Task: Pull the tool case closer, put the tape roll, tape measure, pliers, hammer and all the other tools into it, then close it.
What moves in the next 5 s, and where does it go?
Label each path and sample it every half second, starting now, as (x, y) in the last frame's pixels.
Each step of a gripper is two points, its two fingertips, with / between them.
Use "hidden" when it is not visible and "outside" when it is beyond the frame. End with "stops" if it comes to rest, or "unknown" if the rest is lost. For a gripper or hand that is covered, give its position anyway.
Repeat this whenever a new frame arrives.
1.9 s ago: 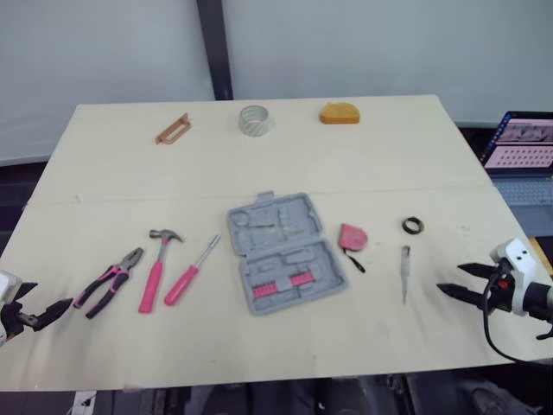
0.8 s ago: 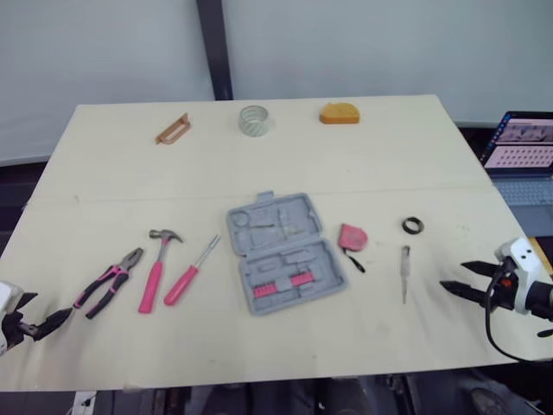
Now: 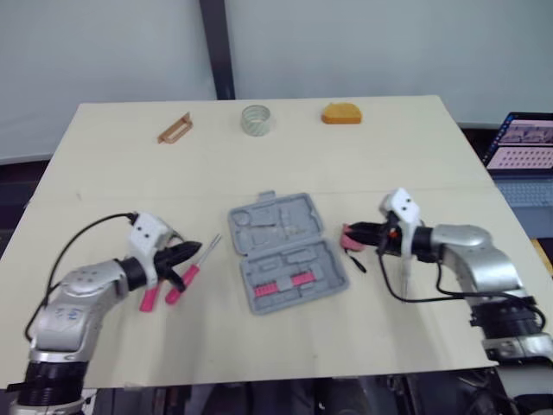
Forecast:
grey plastic tool case: (286, 253) (286, 253) (286, 254) (285, 263) (285, 286) (286, 303) (284, 311) (284, 321) (284, 327) (284, 332) (283, 337)
left gripper: (201, 246)/(199, 242) (235, 260)/(232, 258) (245, 257)/(242, 255) (244, 261)/(242, 258) (243, 281)/(240, 279) (242, 297)/(239, 295) (240, 302)/(238, 300) (240, 311)/(238, 309) (239, 318)/(236, 315) (237, 324)/(235, 322) (236, 329)/(233, 328)
right gripper: (345, 233)/(348, 227) (331, 232)/(334, 229) (325, 237)/(327, 236) (321, 253)/(324, 252) (325, 279)/(327, 278) (327, 295)/(329, 293) (327, 303)/(329, 302) (327, 313)/(330, 311) (327, 318)/(330, 316) (327, 323)/(329, 322) (327, 328)/(329, 326)

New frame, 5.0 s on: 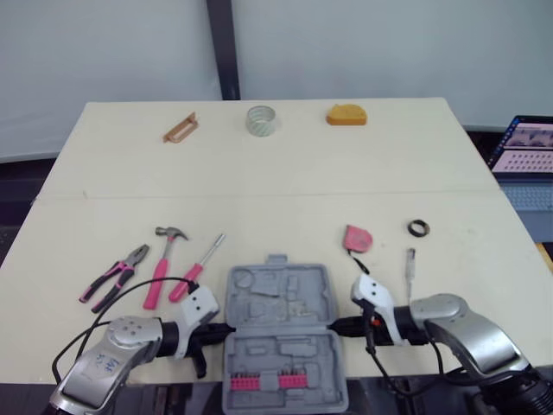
left gripper: (236, 329)/(233, 328) (237, 329)/(234, 328) (213, 329)/(209, 326) (119, 317)/(92, 311) (117, 298)/(85, 284) (175, 273)/(152, 249) (261, 261)/(244, 228) (313, 256)/(297, 220) (320, 254)/(304, 218) stops
right gripper: (327, 328)/(329, 326) (330, 328)/(333, 325) (350, 314)/(353, 311) (419, 297)/(437, 288) (434, 278)/(456, 267) (413, 257)/(431, 245) (402, 237)/(416, 227) (403, 229)/(414, 220) (405, 232)/(414, 222) (407, 236)/(412, 225) (409, 239)/(410, 227)

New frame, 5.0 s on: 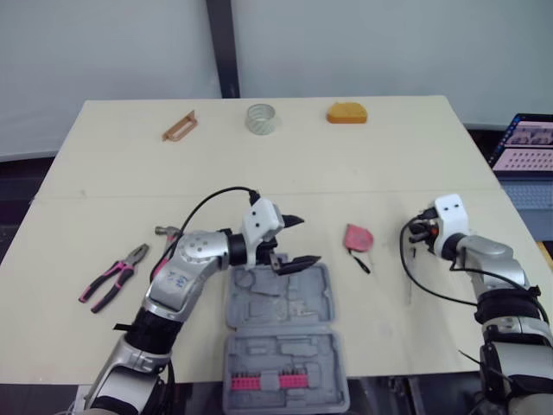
black tape roll: (418, 227) (401, 221) (302, 244) (246, 266) (235, 274) stops
left gripper: (321, 257)/(305, 220) (301, 259)/(285, 222) (232, 287)/(216, 250) (202, 305)/(187, 266) (200, 307)/(186, 266) (202, 304)/(188, 265) (204, 303)/(189, 264) stops
right gripper: (409, 239)/(410, 227) (398, 241)/(397, 227) (297, 255)/(298, 248) (238, 272)/(240, 266) (226, 279)/(228, 273) (226, 282)/(227, 275) (226, 284)/(229, 276) (222, 293)/(228, 273) (220, 294)/(227, 271) (223, 280)/(226, 269) (223, 272)/(224, 267)

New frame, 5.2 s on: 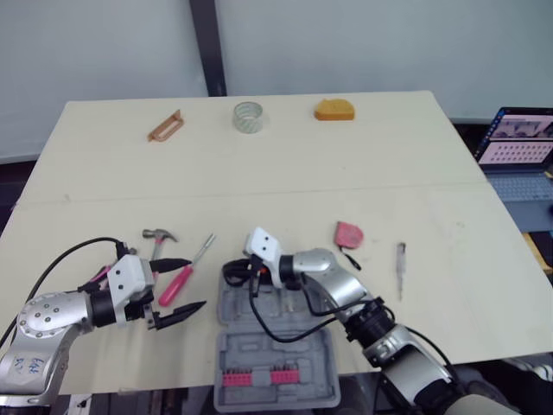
left gripper: (206, 301)/(192, 262) (206, 301)/(193, 262) (207, 301)/(193, 262) (208, 300)/(193, 262) (205, 297)/(189, 260) (200, 292)/(182, 257) (195, 286)/(175, 254) (144, 300)/(116, 276) (80, 318)/(44, 305) (82, 319)/(46, 305) (180, 292)/(159, 263)
right gripper: (222, 271)/(224, 266) (219, 281)/(226, 259) (221, 279)/(226, 264) (222, 277)/(225, 269) (235, 270)/(237, 264) (255, 260)/(258, 253) (275, 250)/(278, 242) (336, 259)/(347, 249) (407, 272)/(427, 260) (428, 277)/(449, 263) (371, 269)/(384, 254)

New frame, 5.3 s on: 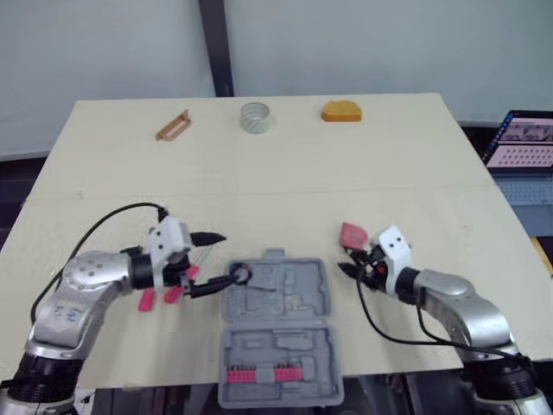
pink tape measure: (353, 237) (353, 237) (353, 237) (353, 242) (353, 269) (356, 309) (356, 321) stops
left gripper: (239, 277)/(227, 238) (248, 275)/(237, 235) (258, 272)/(247, 232) (265, 276)/(255, 234) (259, 300)/(256, 257) (256, 318)/(256, 271) (256, 326)/(257, 279) (257, 342)/(260, 291) (264, 345)/(269, 291) stops
right gripper: (337, 264)/(345, 248) (338, 261)/(344, 250) (339, 258)/(344, 251) (341, 263)/(345, 259) (351, 297)/(353, 294) (354, 342)/(357, 340) (354, 360)/(357, 353) (371, 338)/(374, 298) (365, 338)/(357, 296) (362, 335)/(351, 293) (362, 342)/(350, 300)

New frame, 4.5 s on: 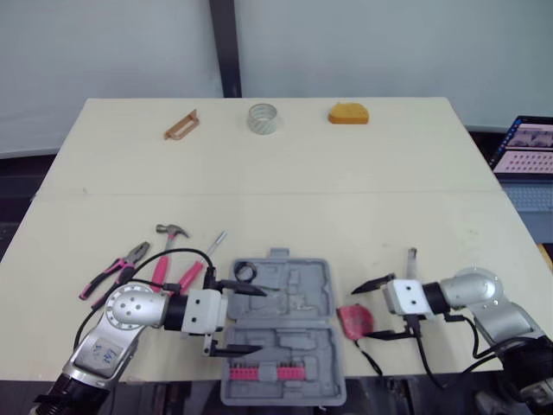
pink tape measure: (356, 322) (356, 322) (356, 322) (355, 321) (346, 310) (330, 294) (314, 278) (310, 276) stops
left gripper: (264, 348)/(268, 295) (264, 348)/(268, 295) (265, 348)/(269, 295) (265, 348)/(270, 296) (265, 339)/(266, 288) (265, 324)/(261, 276) (264, 309)/(256, 264) (265, 305)/(255, 261) stops
right gripper: (362, 335)/(351, 293) (362, 342)/(350, 300) (362, 344)/(350, 303) (359, 339)/(350, 303) (349, 327)/(341, 294) (335, 311)/(327, 279) (321, 295)/(314, 265) (317, 293)/(310, 262) (315, 294)/(310, 263) stops

